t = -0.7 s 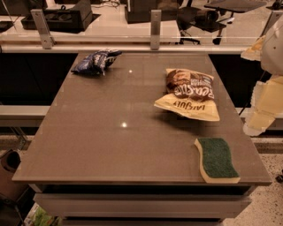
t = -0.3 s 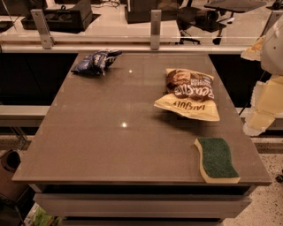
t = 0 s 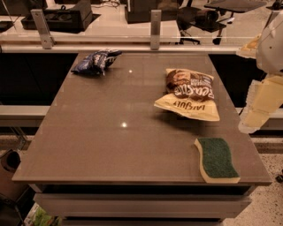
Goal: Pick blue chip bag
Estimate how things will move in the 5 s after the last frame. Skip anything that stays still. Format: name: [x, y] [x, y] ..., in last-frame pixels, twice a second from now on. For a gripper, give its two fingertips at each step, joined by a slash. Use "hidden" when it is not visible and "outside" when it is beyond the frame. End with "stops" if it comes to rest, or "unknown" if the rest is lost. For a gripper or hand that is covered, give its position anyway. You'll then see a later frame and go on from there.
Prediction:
robot gripper: [244, 130]/[237, 53] [231, 124]/[225, 45] [220, 117]/[217, 36] [207, 110]/[206, 29] [185, 103]/[184, 26] [158, 98]/[159, 26] [137, 95]/[140, 29] [123, 92]/[127, 30] [119, 88]/[124, 29] [114, 85]/[120, 29] [106, 84]/[114, 32]

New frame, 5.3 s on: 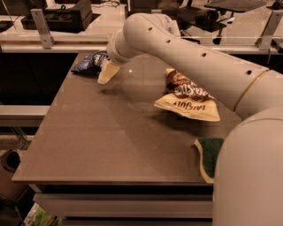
blue chip bag: [96, 62] [96, 62] [94, 62] [92, 60] [89, 59] [87, 58] [87, 57] [86, 57] [84, 56] [83, 46] [82, 38]
robot gripper: [101, 83]/[110, 34] [94, 82]/[103, 35] [94, 81]/[101, 36] [95, 79]/[100, 40] [96, 72]/[99, 46] [95, 65]/[97, 53] [94, 63]/[96, 55] [94, 61]/[96, 53] [92, 55]/[94, 48] [93, 46]/[95, 38] [93, 38]/[95, 30]

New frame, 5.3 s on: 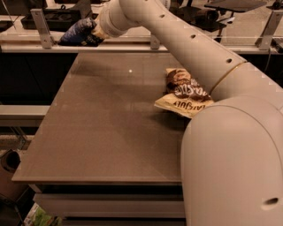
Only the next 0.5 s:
blue chip bag: [81, 33] [82, 27]
robot gripper: [92, 33]/[95, 25] [94, 27]/[97, 18]

